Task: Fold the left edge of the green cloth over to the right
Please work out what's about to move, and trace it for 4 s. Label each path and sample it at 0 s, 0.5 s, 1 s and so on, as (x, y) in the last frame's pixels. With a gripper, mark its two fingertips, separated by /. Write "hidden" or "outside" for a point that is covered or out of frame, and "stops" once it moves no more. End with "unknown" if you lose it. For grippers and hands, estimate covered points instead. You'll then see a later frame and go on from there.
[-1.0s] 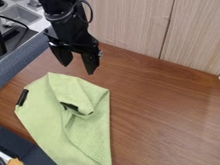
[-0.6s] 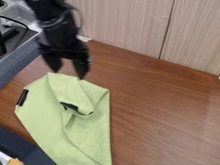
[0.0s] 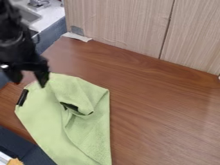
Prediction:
green cloth: (69, 117) (69, 117) (68, 117) (66, 116) (69, 116) (80, 120) (87, 124) (88, 125) (86, 125)
black robot gripper: (17, 84)/(43, 87) (9, 102)/(34, 104) (14, 111)/(26, 111) (20, 106)/(26, 107) (30, 90)/(36, 91) (71, 84)/(76, 85) (94, 96)/(99, 99) (101, 105)/(109, 108) (97, 102)/(113, 109)

